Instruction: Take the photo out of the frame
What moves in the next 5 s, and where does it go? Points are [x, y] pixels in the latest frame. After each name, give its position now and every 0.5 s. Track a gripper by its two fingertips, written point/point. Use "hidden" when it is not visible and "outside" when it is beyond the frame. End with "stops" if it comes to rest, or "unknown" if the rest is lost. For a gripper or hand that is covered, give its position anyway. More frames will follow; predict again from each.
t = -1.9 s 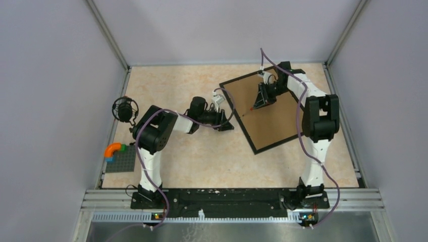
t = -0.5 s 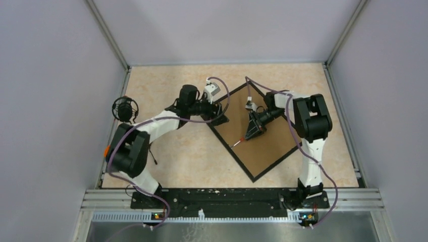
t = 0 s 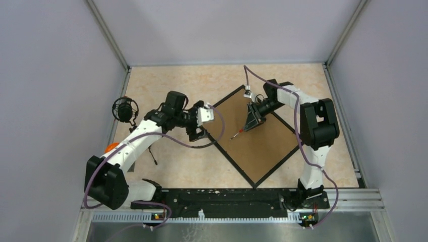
red-handled screwdriver: [242, 130] [240, 135] [238, 140] [238, 141] [238, 140] [238, 140] [238, 140] [237, 139] [238, 138] [238, 137] [235, 140]
robot's left gripper: [205, 118]/[207, 136] [223, 133]/[217, 146] [222, 144]/[219, 149] [224, 151]/[222, 153] [224, 151]/[223, 153] [224, 151]/[223, 153] [224, 151]/[223, 153] [225, 151]/[224, 153] [225, 151]/[224, 153] [224, 149]/[223, 153] [220, 148]/[217, 152]
robot's right gripper: [244, 131]/[245, 131] [247, 131]/[248, 131] [239, 140]/[240, 140] [240, 141]/[241, 141] [239, 142]/[241, 142] [239, 142]/[240, 142] [236, 143]/[237, 142] [235, 143]/[236, 142] [234, 144]/[236, 143] stops

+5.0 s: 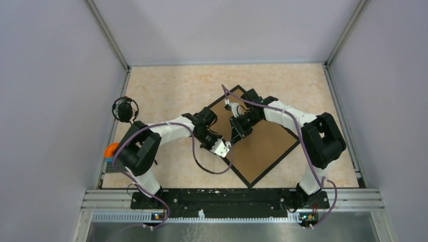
black picture frame with brown backing: [247, 132] [250, 123] [251, 119] [251, 119] [251, 111] [248, 102] [247, 100] [247, 100] [247, 104] [252, 122] [251, 132]
red-handled screwdriver: [235, 140] [244, 129] [248, 124] [249, 124] [254, 121] [262, 123] [262, 115] [262, 114] [262, 116] [253, 126] [237, 139]
robot's left gripper: [219, 148]/[217, 152] [227, 144]/[227, 144] [232, 141]/[232, 141] [232, 141]/[232, 141] [235, 138]/[235, 138] [236, 125]/[236, 125] [239, 137]/[237, 142] [214, 106]/[213, 115] [218, 123]/[216, 126] [222, 148]/[221, 148] [211, 152]/[207, 159]
robot's right gripper: [231, 144]/[233, 143] [241, 136]/[242, 135] [244, 134]/[246, 133] [244, 136]/[245, 135] [250, 131]/[251, 130] [264, 125]/[265, 124] [266, 116]/[267, 115] [265, 115]/[266, 115] [265, 116]/[266, 116] [255, 126]/[256, 126] [240, 140]/[241, 139]

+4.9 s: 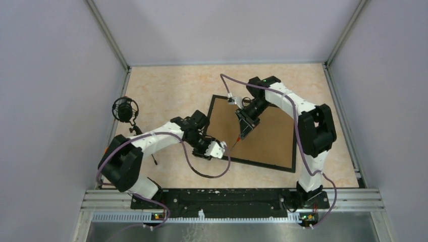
black picture frame with brown backing: [251, 132] [251, 132] [251, 132] [251, 132] [251, 132] [255, 134] [256, 134] [259, 134] [263, 132] [265, 131] [266, 130]
red-handled screwdriver: [239, 139] [228, 138] [227, 141] [227, 141] [230, 141] [231, 139] [231, 138] [235, 135] [241, 133] [242, 130] [243, 129]
robot's left gripper: [213, 153]/[209, 160] [204, 159]/[201, 166] [205, 157]/[203, 164] [206, 157]/[203, 164] [211, 157]/[211, 161] [214, 156]/[214, 156] [215, 155]/[215, 155] [217, 153]/[218, 157] [229, 146]/[229, 149] [223, 145]/[221, 152] [227, 137]/[224, 144]
robot's right gripper: [242, 138]/[243, 138] [230, 137]/[230, 137] [231, 141]/[231, 140] [231, 141]/[232, 140] [232, 143]/[233, 142] [233, 144]/[234, 142] [233, 144]/[234, 143] [235, 141]/[235, 140] [240, 137]/[241, 136] [244, 129]/[245, 128] [244, 129]/[246, 128]

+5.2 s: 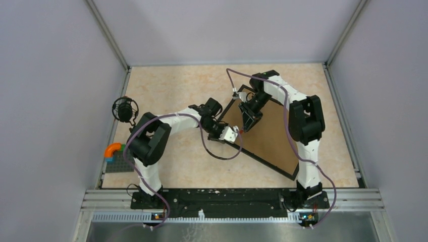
red-handled screwdriver: [243, 130] [244, 135] [244, 136] [242, 134] [243, 137] [244, 139] [246, 138] [260, 123] [297, 125] [309, 130] [316, 124]
robot's left gripper: [227, 140]/[225, 144] [228, 147]/[227, 148] [228, 147]/[227, 149] [228, 148]/[227, 149] [228, 148]/[227, 149] [229, 148]/[228, 149] [230, 147]/[230, 148] [229, 136]/[229, 143] [229, 98]/[234, 103] [228, 101]/[234, 106] [227, 108]/[227, 109]
robot's right gripper: [245, 131]/[247, 131] [246, 136]/[247, 135] [246, 138]/[247, 137] [243, 134]/[244, 133] [244, 137]/[245, 137] [246, 142]/[247, 142] [246, 146]/[247, 145] [261, 124]/[263, 124] [298, 131]/[300, 131] [307, 135]/[310, 135] [317, 135]/[319, 135]

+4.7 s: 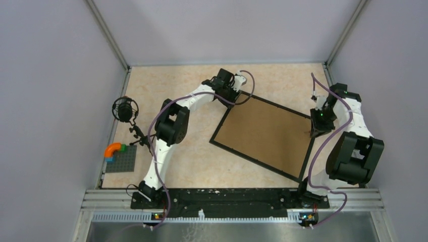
black picture frame with brown backing: [267, 134] [264, 134] [263, 130] [263, 130] [263, 130] [262, 131] [258, 134] [258, 136] [256, 143] [254, 121] [254, 117]
red-handled screwdriver: [314, 131] [317, 118] [303, 106] [304, 118] [307, 125] [308, 128] [304, 120] [302, 125] [294, 118] [267, 90] [258, 88]
robot's left gripper: [228, 103]/[232, 107] [216, 121]/[216, 121] [221, 103]/[227, 115] [237, 93]/[240, 106] [240, 89]/[243, 102] [223, 111]/[223, 114] [226, 93]/[229, 103] [227, 105]/[228, 110] [214, 127]/[214, 127] [209, 132]/[209, 132] [207, 119]/[213, 132]
robot's right gripper: [313, 137]/[316, 137] [315, 123]/[318, 123] [302, 110]/[305, 110] [304, 123]/[306, 123] [310, 136]/[312, 136] [309, 135]/[312, 135] [306, 124]/[308, 124] [305, 132]/[308, 132] [297, 126]/[299, 126] [270, 98]/[272, 97] [264, 89]/[265, 88]

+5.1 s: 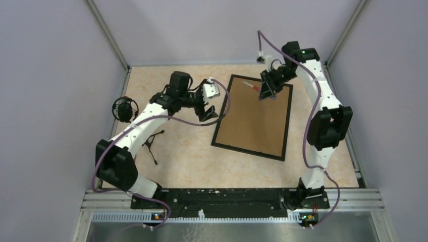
red-handled screwdriver: [255, 88] [253, 119] [253, 115] [253, 107] [255, 104] [255, 103] [263, 117] [270, 129] [269, 130] [267, 135] [265, 133]
robot's left gripper: [214, 99]/[218, 116] [243, 111]/[240, 124] [242, 124]/[242, 125] [250, 120]/[251, 120] [255, 116]/[255, 116] [257, 116]/[257, 117] [231, 116]/[237, 127] [240, 145]/[238, 156] [247, 149]/[243, 157] [246, 150]/[244, 155] [243, 150]/[243, 151]
robot's right gripper: [260, 100]/[261, 99] [249, 132]/[249, 131] [251, 125]/[254, 123] [256, 103]/[260, 103] [250, 100]/[252, 103] [251, 99]/[251, 100] [263, 112]/[264, 112] [267, 123]/[268, 123] [266, 123]/[267, 124] [263, 133]/[264, 133] [262, 130]/[263, 130]

